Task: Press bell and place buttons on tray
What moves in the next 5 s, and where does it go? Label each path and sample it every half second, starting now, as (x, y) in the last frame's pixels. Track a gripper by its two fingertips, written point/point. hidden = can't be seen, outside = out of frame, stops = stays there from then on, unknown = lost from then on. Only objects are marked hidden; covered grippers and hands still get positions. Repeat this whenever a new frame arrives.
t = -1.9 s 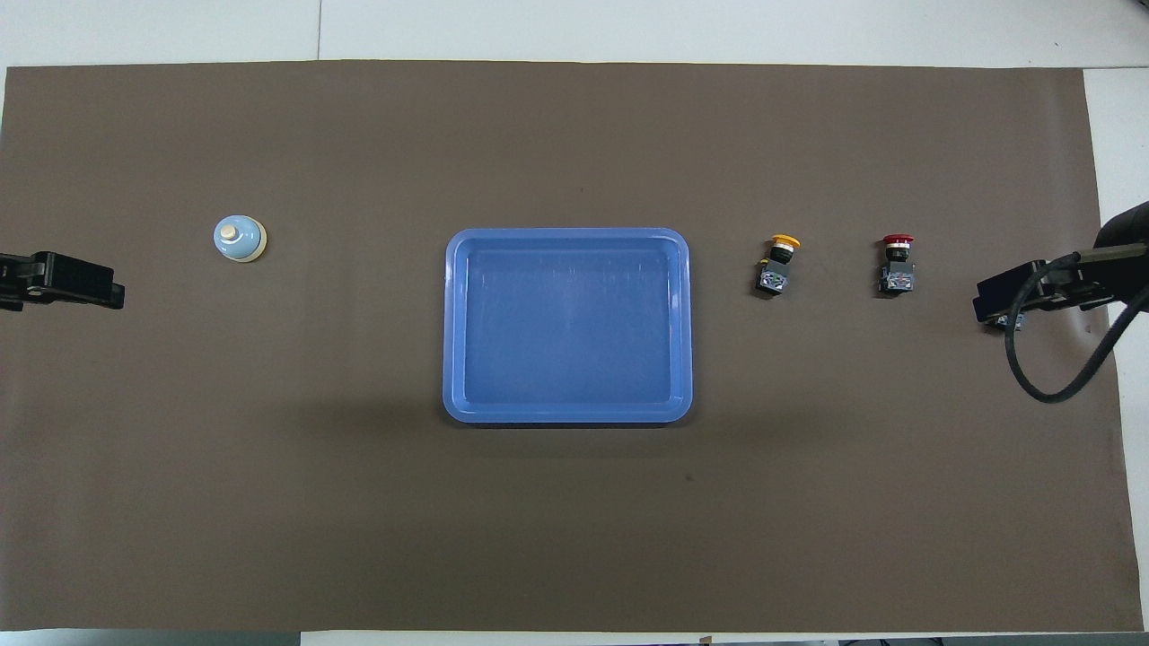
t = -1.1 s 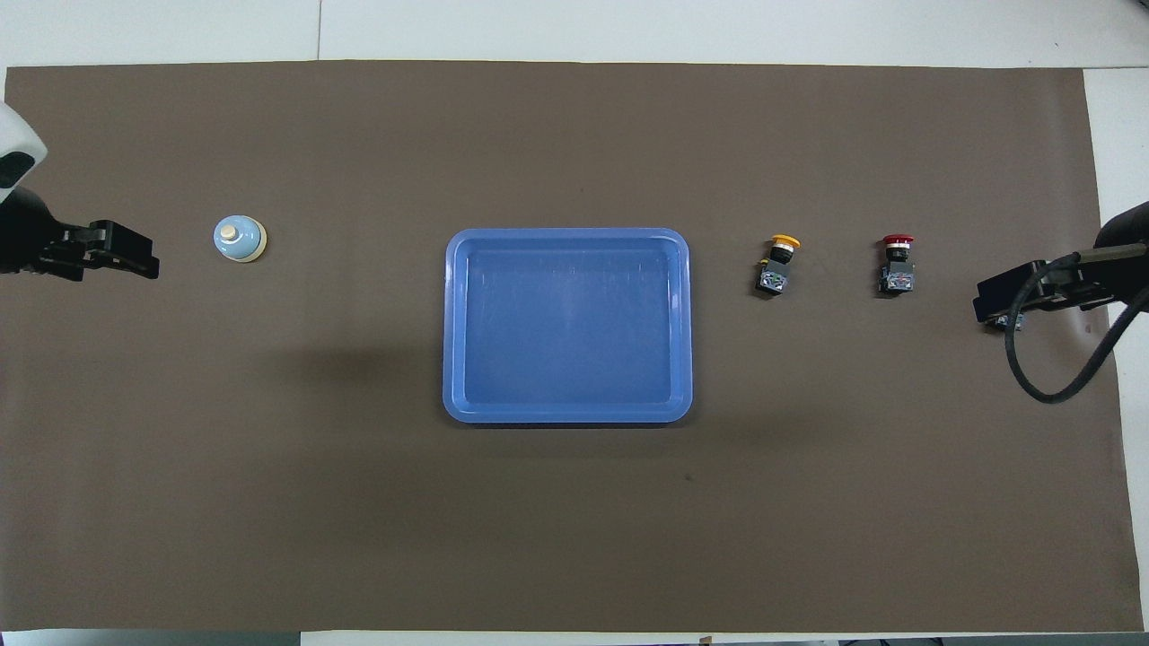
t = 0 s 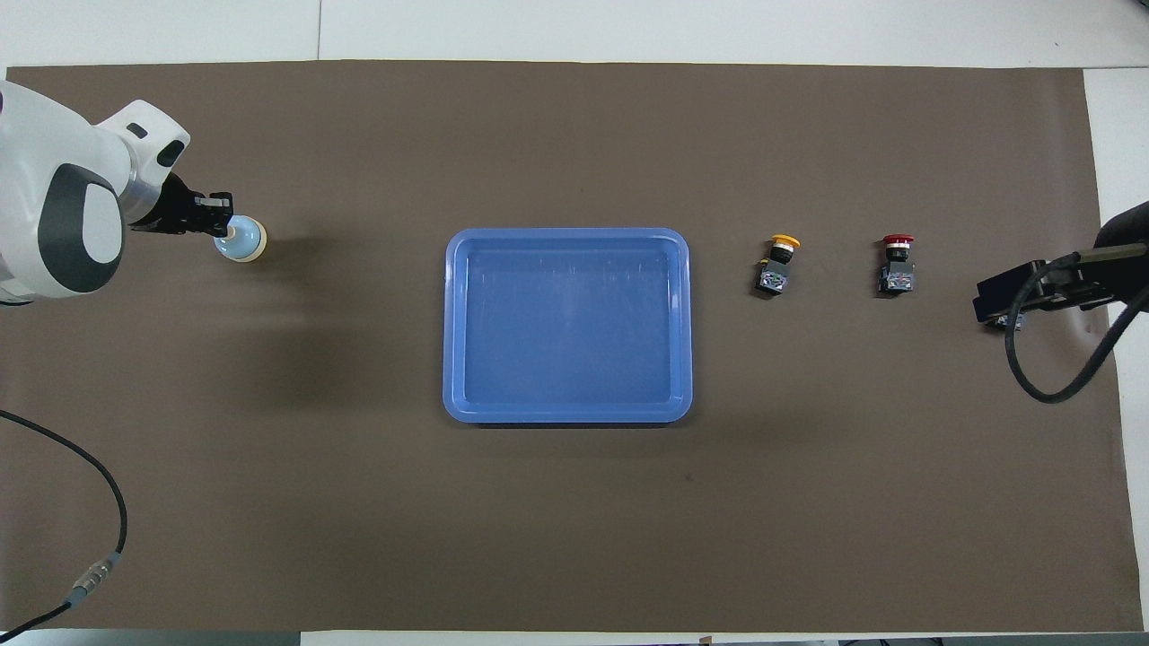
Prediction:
robot's left gripper: (213, 230)/(212, 230) (218, 232)/(218, 232) (185, 239)/(185, 240) (113, 274)/(96, 277) (141, 280)/(51, 292) (153, 288)/(60, 299) (154, 296)/(60, 308) (148, 296)/(55, 308) stops
robot's right gripper: (1082, 297)/(984, 308) (1082, 297)/(984, 308) (1082, 297)/(984, 308) (1082, 297)/(984, 308) (1082, 297)/(984, 308) (1080, 297)/(983, 308) (1079, 297)/(981, 309) (998, 290)/(908, 295) (844, 278)/(775, 267) (810, 280)/(749, 265) (805, 277)/(746, 262)

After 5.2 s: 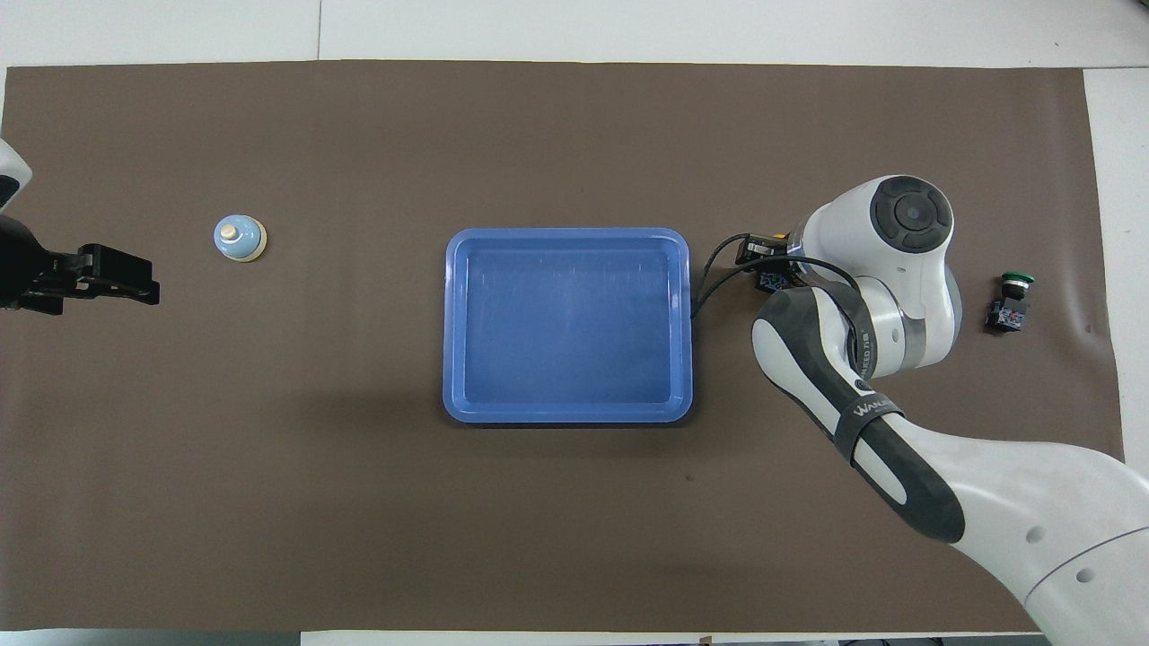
yellow push button: (777, 266) (758, 252) (739, 239) (671, 285) hidden hidden (634, 327) stops
robot's right gripper: (798, 276)/(749, 263) (786, 271)/(760, 264) (754, 264)/(725, 258) (683, 294)/(654, 289) (646, 325)/(620, 320) (658, 338)/(606, 326) (777, 281)/(711, 256) (963, 256)/(893, 241) (979, 267)/(913, 255) (947, 267)/(883, 258) (928, 275)/(872, 268)

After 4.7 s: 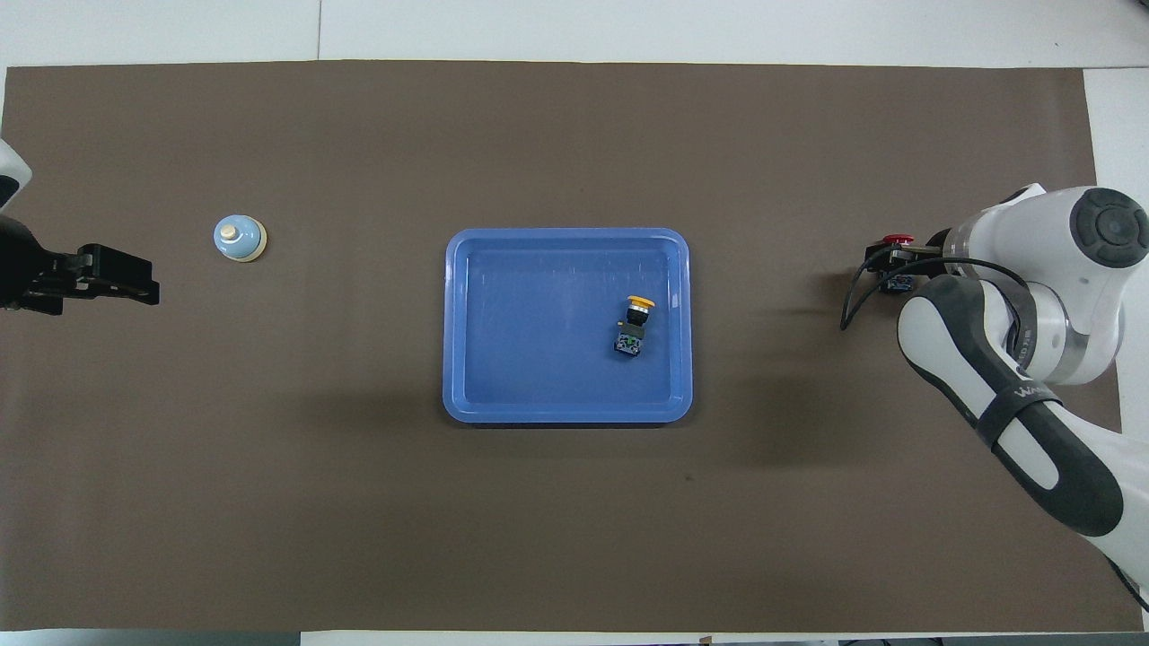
red push button: (898, 264) (898, 264) (886, 257) (753, 257) hidden hidden hidden (569, 330) stops
robot's right gripper: (936, 270)/(874, 262) (914, 278)/(878, 273) (901, 269)/(873, 268) (802, 248)/(771, 248) (612, 320)/(582, 318) (577, 337)/(550, 336) (587, 344)/(553, 340) (641, 319)/(578, 298) (882, 249)/(809, 229) (1053, 265)/(981, 252) (1055, 305)/(989, 289)

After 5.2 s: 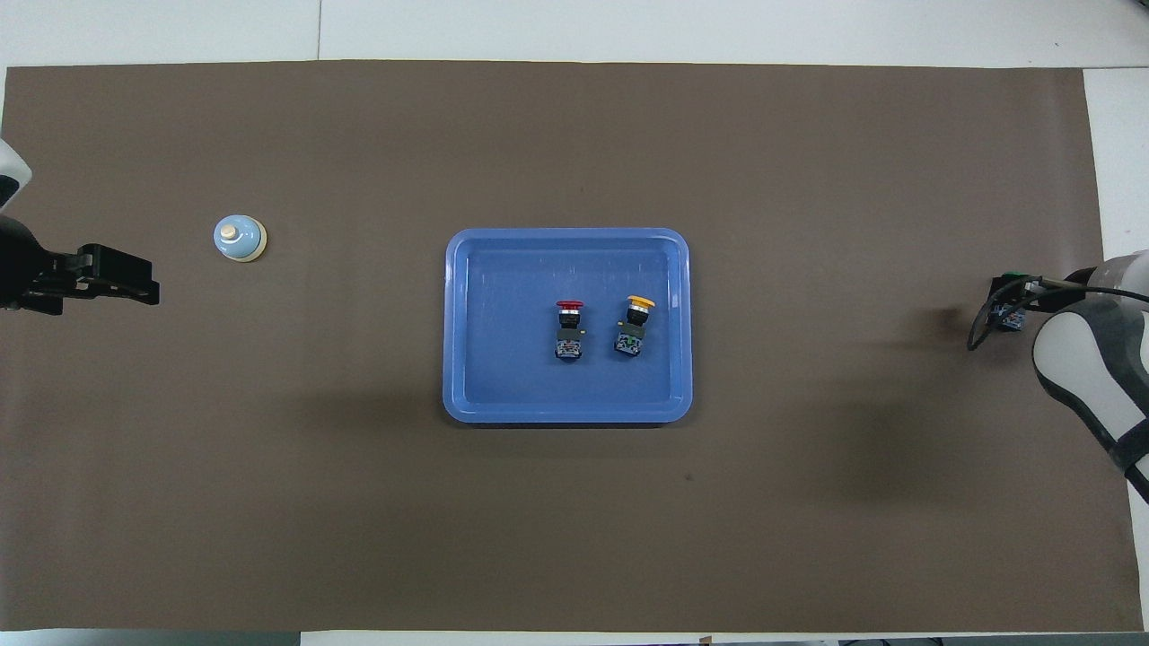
green push button: (1011, 301) (1011, 301) (1007, 298) (942, 265) (740, 280) hidden hidden hidden (510, 339) stops
robot's left gripper: (143, 295)/(49, 308) (143, 295)/(49, 308) (143, 295)/(49, 308) (143, 295)/(49, 308) (143, 295)/(49, 308) (143, 295)/(49, 308) (143, 295)/(49, 308) (143, 295)/(49, 308) (143, 295)/(49, 308) (143, 295)/(49, 308) (140, 276)/(68, 286)
robot's right gripper: (1061, 311)/(996, 294) (1051, 329)/(991, 312) (1024, 326)/(996, 319) (966, 282)/(935, 278) (757, 289)/(724, 288) (590, 336)/(558, 334) (536, 344)/(507, 342) (529, 362)/(493, 359) (624, 297)/(555, 276) (870, 240)/(785, 234) (1070, 266)/(973, 270)

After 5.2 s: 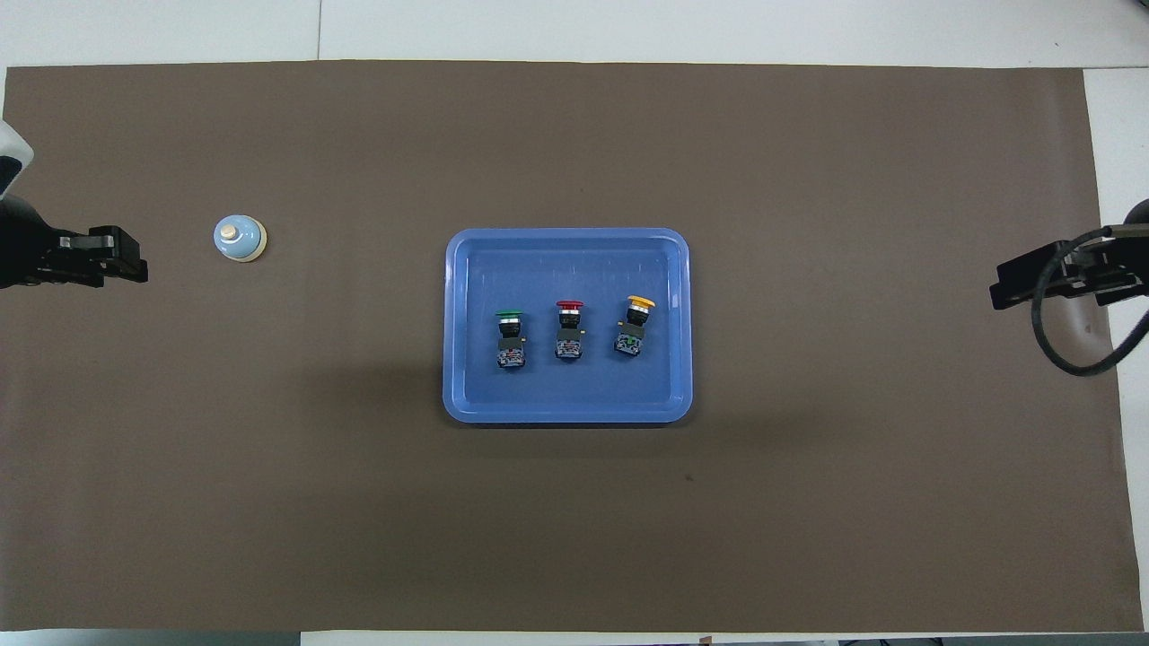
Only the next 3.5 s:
robot's left gripper: (133, 272)/(90, 278) (180, 218)/(179, 218) (203, 221)/(202, 221) (210, 221)/(209, 221) (216, 224)/(216, 224) (163, 208)/(162, 208) (110, 241)/(61, 249) (124, 268)/(29, 283)

